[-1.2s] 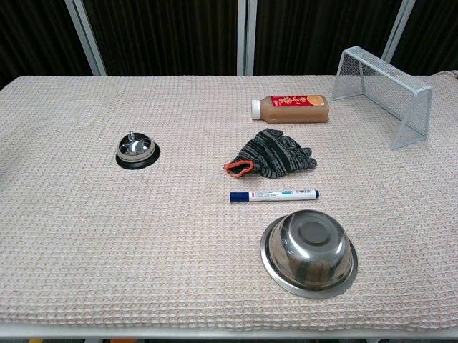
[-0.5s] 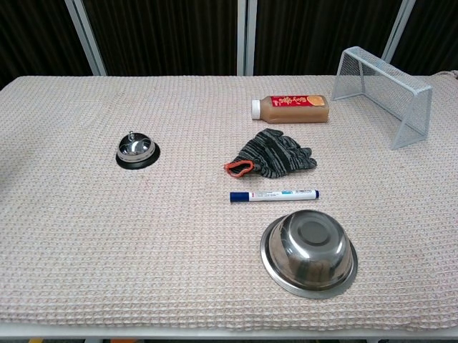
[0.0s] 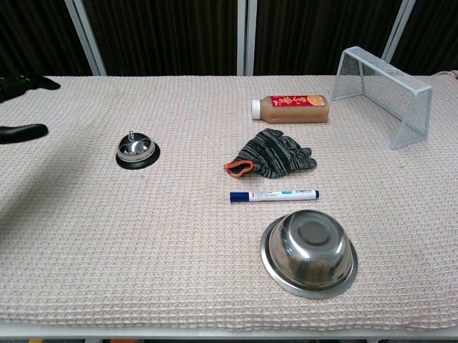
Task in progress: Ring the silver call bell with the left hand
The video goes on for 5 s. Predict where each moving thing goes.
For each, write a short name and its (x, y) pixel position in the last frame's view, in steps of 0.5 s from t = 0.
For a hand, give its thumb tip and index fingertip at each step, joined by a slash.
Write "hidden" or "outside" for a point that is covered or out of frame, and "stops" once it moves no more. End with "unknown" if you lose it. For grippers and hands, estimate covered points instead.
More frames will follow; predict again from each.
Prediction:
robot hand: (47, 130)/(59, 86) (121, 153)/(126, 113) (148, 158)/(150, 122) (150, 166)/(151, 130) (149, 171)/(152, 133) (149, 168)/(152, 129) (149, 166)/(151, 128) (149, 167)/(151, 130) (152, 149)/(153, 112) (148, 157)/(150, 120) (87, 126)/(88, 80)

